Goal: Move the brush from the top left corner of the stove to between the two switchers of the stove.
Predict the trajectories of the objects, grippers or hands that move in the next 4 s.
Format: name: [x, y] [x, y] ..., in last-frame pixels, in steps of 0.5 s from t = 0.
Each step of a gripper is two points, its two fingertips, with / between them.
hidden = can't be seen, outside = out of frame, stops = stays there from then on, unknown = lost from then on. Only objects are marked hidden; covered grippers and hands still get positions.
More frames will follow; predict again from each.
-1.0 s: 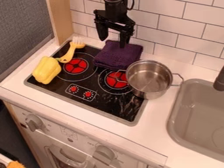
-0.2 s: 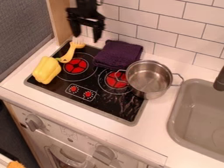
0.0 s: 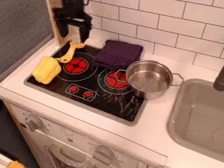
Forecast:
yellow brush with white bristles: [72, 50] [72, 50] [71, 50] [71, 47] [76, 40] [77, 26] [83, 45] [84, 71] [83, 85]
black robot gripper: [64, 36]/[83, 42] [59, 46]/[79, 52] [60, 49]/[76, 54] [65, 51]/[73, 54] [69, 43]/[77, 45] [71, 29]/[79, 31] [76, 47]/[85, 50] [76, 70]/[86, 74] [76, 81]/[86, 85]

